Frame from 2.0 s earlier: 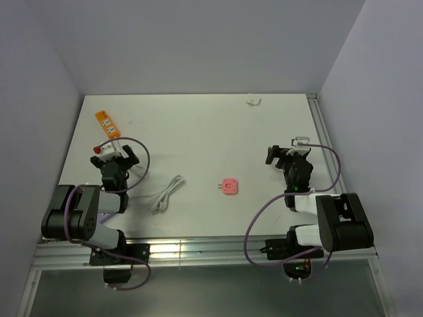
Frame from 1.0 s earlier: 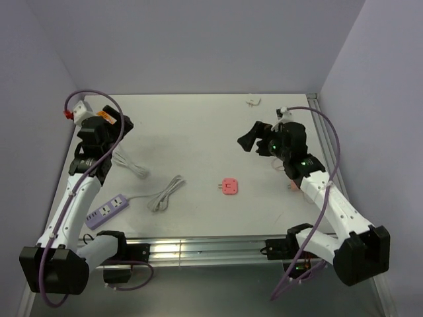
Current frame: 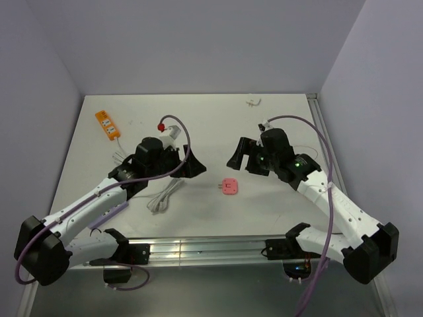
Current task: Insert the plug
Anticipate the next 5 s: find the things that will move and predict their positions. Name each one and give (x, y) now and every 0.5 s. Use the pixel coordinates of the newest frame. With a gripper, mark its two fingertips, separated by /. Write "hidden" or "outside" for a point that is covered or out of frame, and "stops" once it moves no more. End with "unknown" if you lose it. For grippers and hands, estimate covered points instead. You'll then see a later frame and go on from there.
pink plug adapter: (229, 186) (229, 186) (229, 186) (229, 186) (229, 186) (229, 186) (229, 186) (232, 183) (260, 166) stops
robot's left gripper: (189, 166)/(205, 168) (207, 175)/(223, 189) (198, 153)/(219, 165) (218, 162)/(234, 181) (218, 180)/(227, 202) (220, 173)/(224, 194) (225, 174)/(227, 195) (226, 177)/(228, 189) (222, 176)/(223, 178) (206, 149)/(217, 159) (192, 154)/(205, 161)
robot's right gripper: (228, 164)/(247, 168) (234, 153)/(251, 158) (236, 155)/(254, 158) (244, 149)/(261, 152) (249, 150)/(266, 152) (248, 154)/(265, 156) (249, 154)/(266, 156) (248, 155)/(264, 157) (253, 153)/(271, 157) (254, 148)/(276, 155) (246, 154)/(268, 157)

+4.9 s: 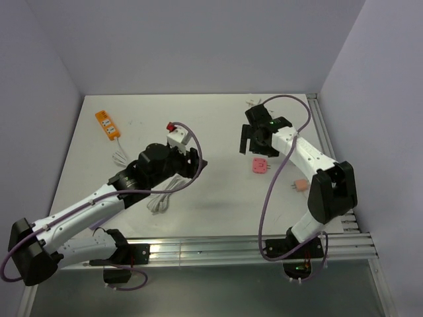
pink plug adapter: (260, 166) (260, 166) (260, 166) (260, 166) (258, 167) (245, 165) (213, 158) (206, 159) (202, 160) (199, 160) (189, 161)
robot's left gripper: (193, 154)/(206, 161) (188, 156)/(201, 164) (189, 158)/(202, 166) (190, 159)/(203, 167) (190, 160)/(202, 167) (192, 161)/(205, 169) (195, 160)/(210, 166) (192, 157)/(206, 160) (193, 157)/(205, 159) (195, 158)/(200, 158) (187, 158)/(191, 159)
robot's right gripper: (247, 153)/(269, 156) (249, 156)/(269, 158) (249, 160)/(268, 162) (251, 160)/(268, 162) (253, 163)/(265, 165) (244, 158)/(257, 160) (205, 149)/(218, 152) (198, 152)/(211, 155) (194, 153)/(207, 156) (192, 153)/(205, 156) (188, 137)/(208, 141)

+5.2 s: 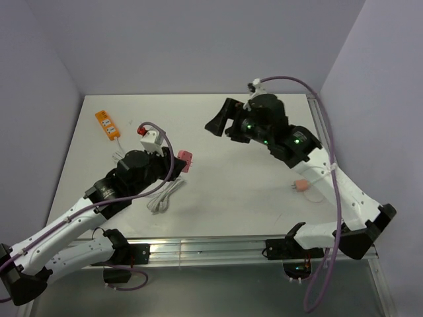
pink plug adapter: (184, 161) (181, 164) (185, 181) (186, 188) (183, 192) (180, 195) (179, 197) (176, 191) (162, 179) (143, 170) (125, 166)
robot's left gripper: (181, 160)/(185, 161) (178, 162)/(181, 165) (184, 182)/(185, 186) (185, 186)/(186, 190) (181, 190)/(182, 194) (179, 186)/(180, 194) (179, 186)/(180, 194) (180, 188)/(181, 193) (167, 168)/(170, 171) (141, 163)/(145, 165) (121, 159)/(126, 158)
robot's right gripper: (207, 126)/(225, 130) (205, 152)/(216, 148) (199, 181)/(198, 168) (188, 193)/(187, 185) (184, 193)/(183, 190) (182, 194)/(181, 191) (181, 196)/(180, 193) (180, 198)/(178, 187) (193, 169)/(202, 158) (192, 176)/(201, 169) (186, 184)/(194, 177)

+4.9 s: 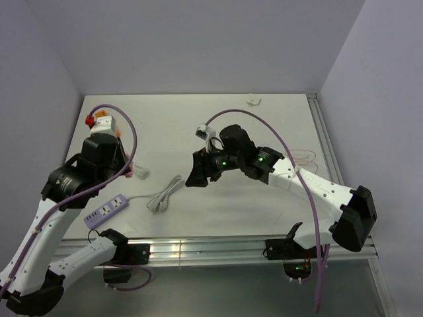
pink plug adapter: (126, 166) (123, 165) (123, 170) hidden hidden (108, 178) (108, 178) (107, 178) (111, 178) (119, 179) (123, 181)
purple power strip: (106, 211) (106, 211) (106, 211) (106, 211) (106, 211) (106, 211) (106, 211) (106, 211) (113, 205) (125, 194) (126, 193)
bundled white power cord: (165, 195) (165, 195) (165, 195) (165, 195) (165, 195) (165, 195) (165, 195) (165, 195) (168, 196) (176, 199) (177, 201)
robot's left gripper: (122, 160)/(127, 159) (115, 158)/(119, 155) (112, 166)/(116, 162) (96, 175)/(99, 171) (94, 175)/(97, 171) (95, 176)/(98, 172) (95, 176)/(98, 172) (95, 176)/(98, 172) (97, 176)/(100, 171) (108, 179)/(110, 175) (113, 182)/(115, 177)
robot's right gripper: (186, 184)/(194, 177) (188, 184)/(197, 178) (188, 187)/(197, 180) (177, 192)/(186, 186) (150, 199)/(158, 193) (147, 208)/(155, 198) (143, 195)/(150, 184) (152, 196)/(156, 189) (157, 192)/(157, 192) (171, 190)/(171, 190) (163, 190)/(172, 185)

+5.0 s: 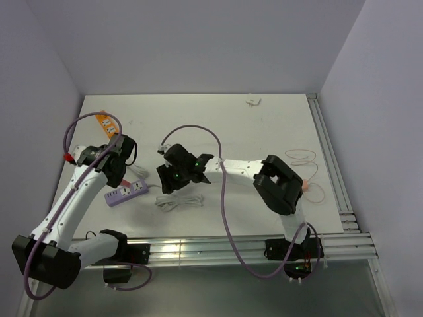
pink plug adapter: (123, 181) (119, 188) (115, 191) (113, 187) (114, 178) (124, 175) (139, 177) (139, 182) stops
robot's left gripper: (112, 181)/(115, 177) (110, 189)/(112, 185) (106, 192)/(107, 189) (107, 190)/(108, 186) (107, 172)/(111, 169) (133, 163)/(137, 164) (139, 173)/(142, 176) (140, 176)/(142, 180) stops
robot's right gripper: (164, 191)/(173, 186) (177, 163)/(187, 159) (183, 171)/(192, 167) (189, 182)/(193, 180) (188, 186)/(192, 184) (191, 188)/(195, 186) (194, 191)/(198, 189) (195, 188)/(199, 186) stops

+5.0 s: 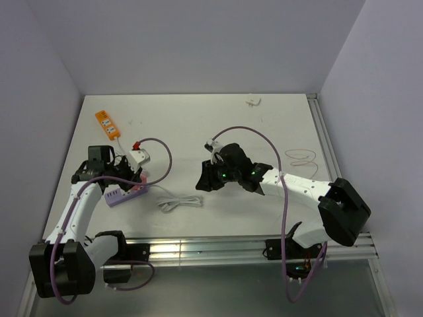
pink plug adapter: (138, 182) (138, 182) (139, 181) (139, 182) (139, 181) (140, 180) (133, 183) (131, 174) (141, 166) (168, 185) (170, 195)
purple power strip: (126, 193) (126, 193) (126, 193) (126, 193) (126, 193) (126, 193) (116, 193) stops
bundled white power cord: (177, 201) (177, 201) (177, 201) (177, 201) (177, 201) (177, 201) (171, 196) stops
robot's left gripper: (139, 177)/(141, 180) (139, 177)/(141, 180) (139, 176)/(141, 179) (139, 179)/(141, 182) (140, 176)/(143, 179) (140, 176)/(142, 179) (135, 177)/(137, 180) (132, 173)/(134, 176) (140, 139)/(143, 141) (166, 177)/(168, 181) (170, 186)/(170, 189)
robot's right gripper: (196, 187)/(200, 185) (196, 187)/(200, 185) (196, 187)/(200, 185) (195, 187)/(199, 185) (196, 188)/(200, 187) (196, 188)/(200, 187) (196, 188)/(200, 187) (191, 196)/(199, 192) (186, 192)/(194, 187) (181, 188)/(186, 179) (185, 199)/(184, 190)

